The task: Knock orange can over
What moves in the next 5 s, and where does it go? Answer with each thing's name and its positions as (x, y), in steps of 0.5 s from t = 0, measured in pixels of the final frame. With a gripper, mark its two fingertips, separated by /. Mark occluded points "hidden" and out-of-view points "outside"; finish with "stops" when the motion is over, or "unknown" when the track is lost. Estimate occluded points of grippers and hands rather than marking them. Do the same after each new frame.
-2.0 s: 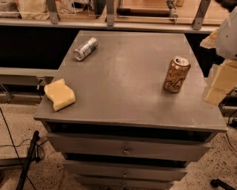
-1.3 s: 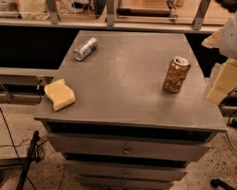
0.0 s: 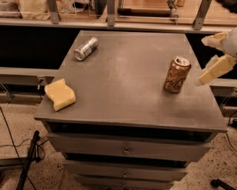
robot gripper: (196, 83)/(203, 41) (187, 88)/(196, 53) (182, 89)/(192, 58) (179, 90)/(190, 60) (176, 91)/(188, 58) (173, 92)/(185, 55) (170, 94)/(182, 52) (172, 93)/(184, 55) (171, 90)/(183, 58) (169, 86)/(181, 62) (168, 78)/(178, 67)

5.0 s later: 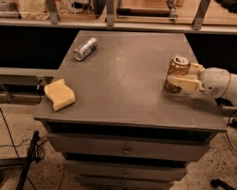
orange can: (177, 74) (176, 74) (175, 75) (174, 74) (173, 73) (171, 67) (170, 61) (167, 58) (164, 54) (162, 53) (160, 55)
robot gripper: (168, 78)/(178, 67) (166, 79)/(176, 67) (166, 79)/(175, 67) (165, 79)/(174, 67) (164, 78)/(173, 65) (162, 73)/(171, 59) (161, 68)/(169, 54) (158, 65)/(166, 51) (156, 62)/(162, 48) (154, 62)/(159, 48) (153, 65)/(157, 50)

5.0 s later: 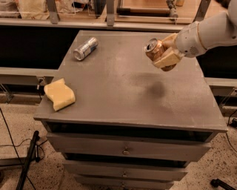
orange can: (160, 55) (158, 60) (157, 65) (155, 68) (154, 69) (152, 70) (148, 72) (147, 75) (148, 78) stops
robot gripper: (153, 65)/(157, 50) (152, 70)/(155, 56) (152, 75)/(154, 60) (151, 78)/(152, 63) (151, 79)/(151, 63) (152, 82)/(151, 59) (157, 89)/(151, 46) (157, 91)/(151, 48) (157, 93)/(151, 51) (157, 95)/(152, 53) (158, 95)/(153, 52)

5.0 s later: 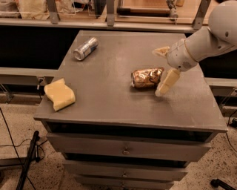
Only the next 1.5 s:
robot gripper: (158, 95)/(153, 52) (159, 94)/(155, 50) (164, 93)/(160, 49) (170, 93)/(166, 48)

